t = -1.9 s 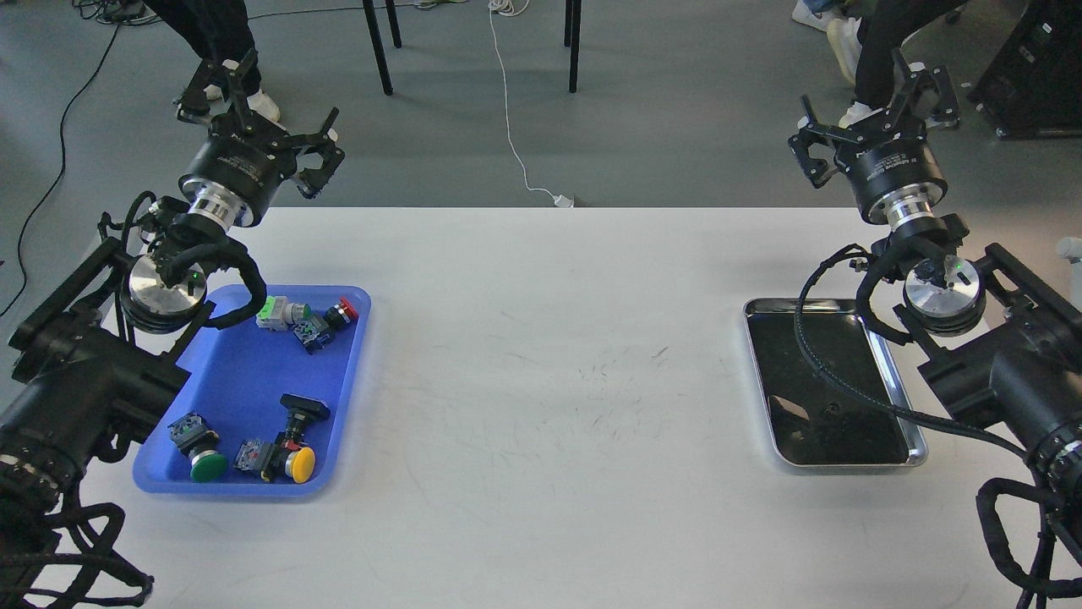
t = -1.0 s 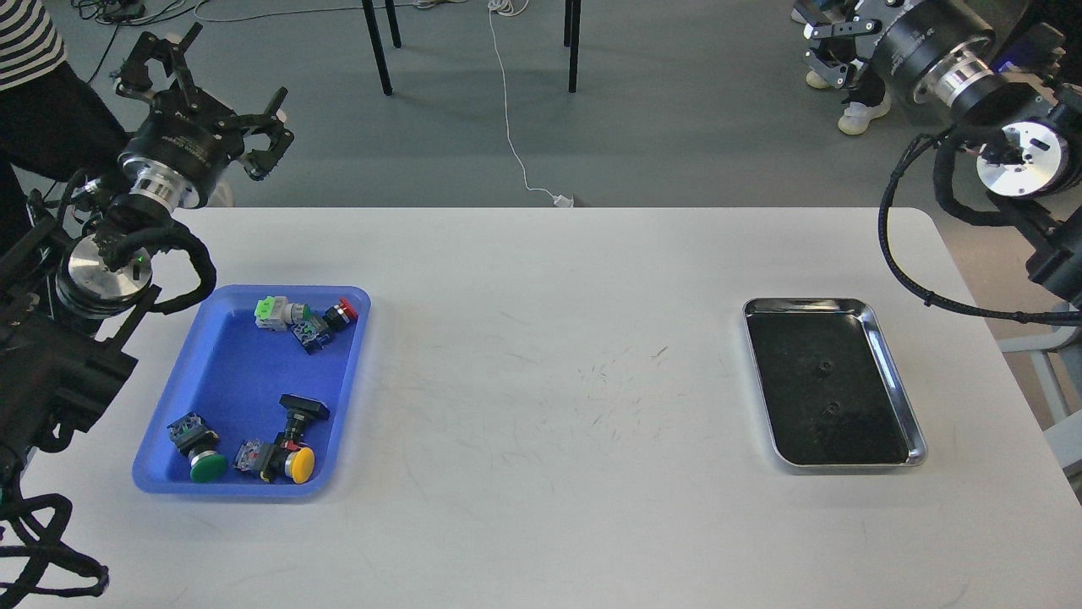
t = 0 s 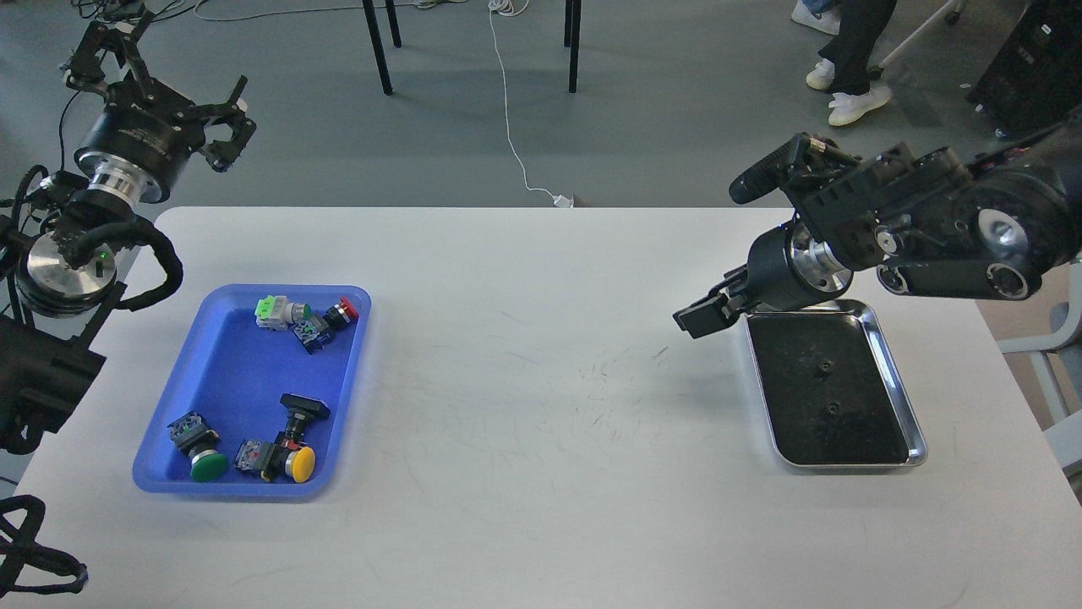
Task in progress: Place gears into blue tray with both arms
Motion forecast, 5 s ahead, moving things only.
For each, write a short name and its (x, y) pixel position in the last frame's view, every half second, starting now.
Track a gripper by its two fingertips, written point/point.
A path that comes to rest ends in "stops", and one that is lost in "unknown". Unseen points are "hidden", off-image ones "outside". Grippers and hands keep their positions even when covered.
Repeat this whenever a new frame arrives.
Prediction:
small black gear: (832, 408) hidden hidden (832, 408) (832, 408) (792, 393) (687, 347) (581, 352) (551, 372) (550, 366) (545, 356)
robot's left gripper: (149, 23)/(236, 79) (157, 31)/(241, 86) (159, 37)/(243, 92) (153, 35)/(237, 90) (154, 42)/(238, 97) (152, 44)/(236, 99) (143, 41)/(228, 96) (131, 39)/(217, 95) (131, 46)/(216, 102) (133, 49)/(217, 105) (127, 40)/(211, 99)
robot's right gripper: (686, 326)/(733, 288) (789, 393)/(818, 361) (803, 418)/(825, 393) (826, 410)/(848, 387) (838, 422)/(856, 405) (837, 417)/(841, 413) (781, 294)/(786, 291) (574, 352)/(578, 348) (540, 381)/(544, 378) (549, 371)/(572, 355) (472, 294)/(522, 274)

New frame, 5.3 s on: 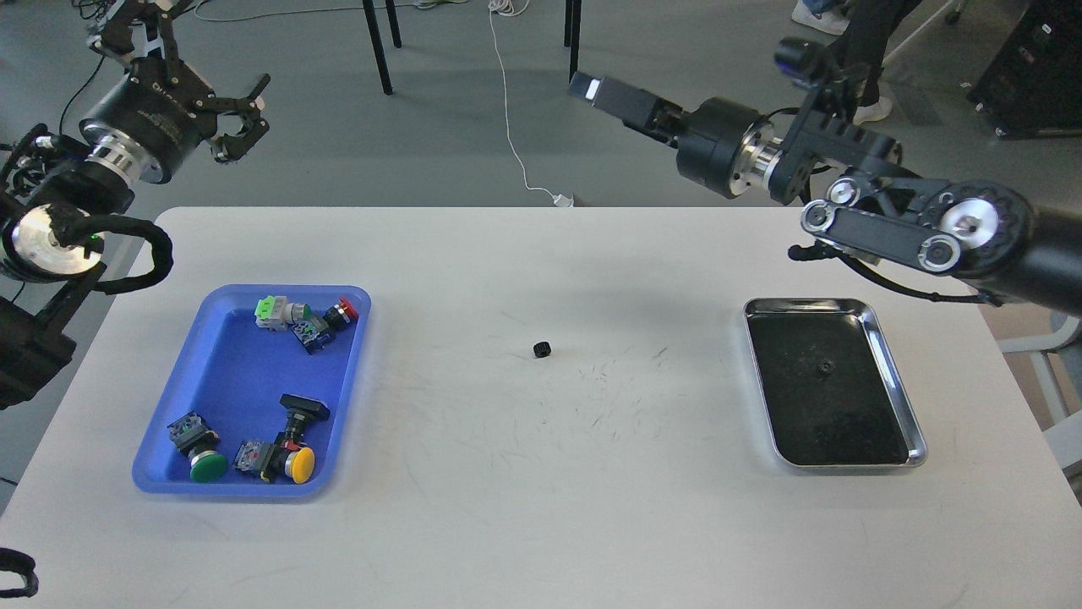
small black gear: (541, 350) (541, 350) (541, 350) (537, 348) (531, 344) (513, 324) (379, 305) (266, 344) (235, 356) (213, 360) (213, 360)
robot's left gripper: (184, 3)/(256, 76) (474, 52)/(458, 109) (621, 267)/(572, 255) (580, 357)/(553, 327) (559, 357)/(549, 346) (534, 327)/(528, 321) (373, 285)/(366, 279) (266, 346)/(253, 338) (272, 278)/(212, 264) (232, 32)/(254, 107) outside/(283, 60)
robot's right gripper: (568, 93)/(611, 115) (835, 77)/(811, 146) (927, 183)/(876, 247) (920, 181)/(860, 245) (923, 175)/(863, 239) (940, 159)/(875, 224) (951, 143)/(883, 209) (945, 141)/(876, 208) (958, 136)/(888, 203) (960, 96)/(919, 175) (809, 192)/(855, 209)

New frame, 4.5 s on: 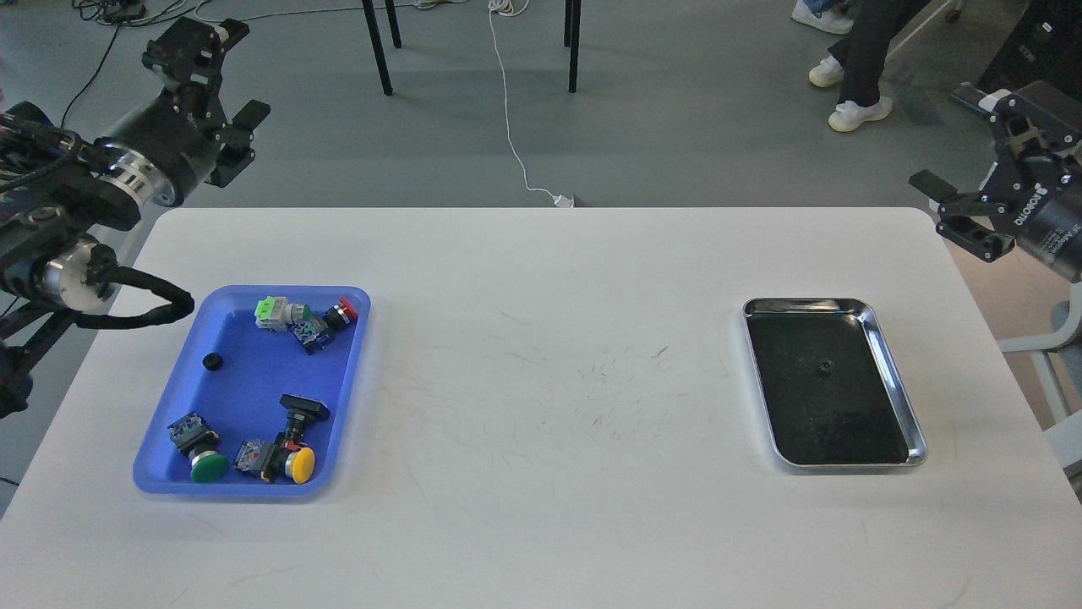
small black gear: (825, 365) (825, 365) (825, 365) (825, 365) (825, 365) (824, 362) (780, 351) (621, 357) (551, 403) stops
robot's left gripper: (232, 17)/(263, 95) outside/(281, 65) (234, 47)/(302, 107) (265, 48)/(327, 111) (266, 47)/(328, 111) (260, 47)/(323, 110) (261, 40)/(325, 104) (254, 37)/(318, 102) (236, 34)/(301, 100) (207, 27)/(274, 95) outside/(317, 53)
robot's right gripper: (950, 91)/(916, 168) (804, 203)/(853, 214) (793, 317)/(841, 286) (825, 359)/(861, 333) (815, 370)/(842, 349) (818, 369)/(830, 359) (793, 336)/(801, 329) (611, 361)/(618, 354) (542, 408)/(552, 398) (529, 404)/(563, 375) (597, 136)/(631, 167)

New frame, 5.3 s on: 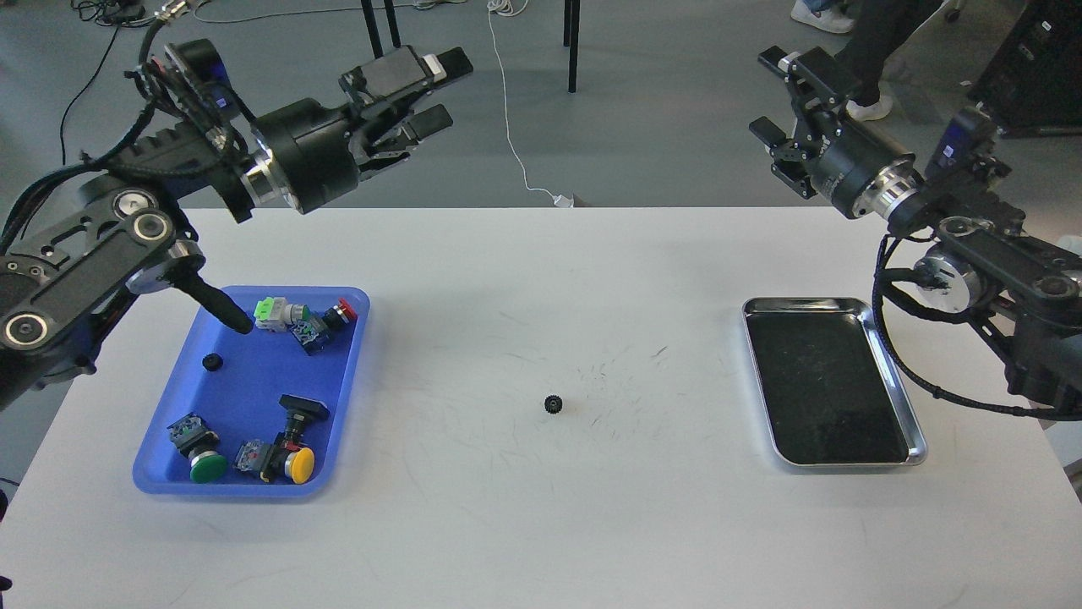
small black gear: (553, 404) (553, 404) hidden (553, 404) (553, 404) (509, 342) (300, 332) (268, 370) (269, 385) stops
robot's left gripper: (445, 48)/(434, 106) (577, 261)/(529, 236) (591, 388)/(565, 350) (576, 414)/(560, 386) (563, 407)/(556, 396) (539, 359)/(534, 352) (307, 309)/(300, 304) (281, 375)/(257, 361) (293, 331)/(239, 312) (238, 40)/(247, 108) (203, 32)/(268, 95)
robot's right gripper: (749, 58)/(744, 120) (906, 97)/(840, 163) (935, 207)/(858, 260) (952, 217)/(872, 267) (952, 216)/(872, 267) (961, 211)/(880, 261) (965, 208)/(882, 258) (973, 202)/(889, 253) (984, 160)/(896, 214) outside/(975, 52) (1000, 36)/(907, 85)

